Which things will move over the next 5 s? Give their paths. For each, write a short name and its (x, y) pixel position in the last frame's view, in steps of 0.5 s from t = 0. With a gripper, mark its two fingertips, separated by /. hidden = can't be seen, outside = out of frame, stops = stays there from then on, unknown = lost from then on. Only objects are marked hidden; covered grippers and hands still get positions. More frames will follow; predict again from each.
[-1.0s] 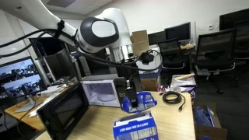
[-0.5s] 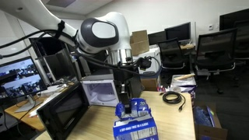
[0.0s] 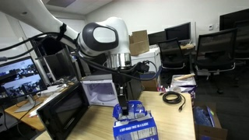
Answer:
blue snack bag: (129, 111) (126, 115) (125, 117) (124, 119) (124, 121) stops
black robot gripper: (125, 115)/(127, 110) (122, 119)/(124, 114) (121, 121)/(122, 116) (120, 123)/(121, 117) (120, 123)/(122, 115) (122, 119)/(124, 111) (120, 111)/(122, 104) (112, 98)/(114, 93) (107, 91)/(111, 88) (104, 84)/(109, 84) (101, 79)/(108, 81)

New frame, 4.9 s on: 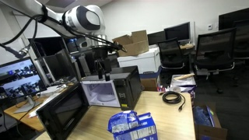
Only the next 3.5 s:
black robot gripper: (101, 79)/(108, 80) (99, 84)/(110, 85) (97, 86)/(108, 88) (96, 81)/(106, 82) (96, 75)/(105, 74) (93, 74)/(98, 72) (88, 76)/(93, 73) (84, 78)/(90, 75)

